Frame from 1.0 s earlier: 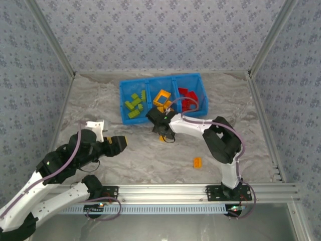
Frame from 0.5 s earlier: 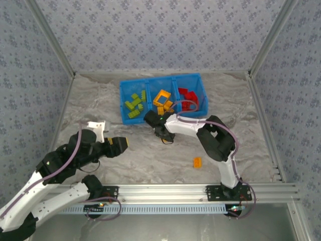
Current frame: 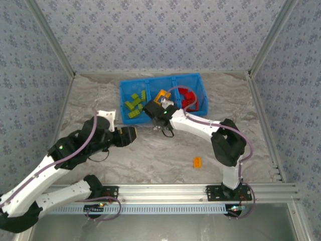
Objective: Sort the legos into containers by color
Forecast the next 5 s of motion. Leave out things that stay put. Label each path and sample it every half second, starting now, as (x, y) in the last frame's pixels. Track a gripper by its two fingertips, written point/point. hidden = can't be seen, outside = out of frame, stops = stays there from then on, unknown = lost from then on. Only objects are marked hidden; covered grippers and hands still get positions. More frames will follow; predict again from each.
rectangular orange lego brick: (197, 162) (197, 162) (197, 162) (197, 162) (197, 162) hidden hidden (198, 162) (196, 158) (193, 153) hidden
robot's left gripper: (124, 132)/(135, 131) (141, 126)/(153, 126) (153, 125)/(166, 127) (158, 127)/(171, 129) (178, 150)/(190, 155) (192, 164)/(205, 169) (194, 163)/(206, 165) (196, 162)/(203, 163) (195, 159)/(201, 160) (188, 145)/(194, 146) (161, 107)/(167, 107)
robot's right gripper: (161, 121)/(166, 122) (161, 104)/(166, 105) (156, 103)/(162, 103) (157, 103)/(167, 104) (202, 90)/(216, 94) (221, 109)/(237, 113) (220, 114)/(236, 117) (220, 126)/(234, 129) (221, 147)/(234, 151) (216, 144)/(228, 146) (193, 118)/(205, 116)

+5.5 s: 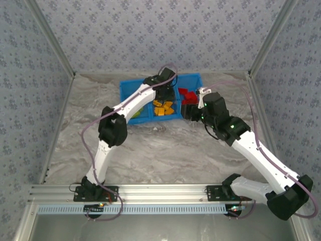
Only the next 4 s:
robot's left gripper: (165, 98)/(170, 98) (165, 102)/(170, 101) (161, 102)/(171, 100) (142, 88)/(160, 85) (86, 119)/(107, 113) (83, 132)/(101, 128) (88, 116)/(104, 113) stops
robot's right gripper: (183, 107)/(196, 106) (183, 105)/(196, 105) (179, 107)/(192, 105) (183, 101)/(203, 99) (212, 103)/(233, 107) (215, 114)/(233, 116) stops

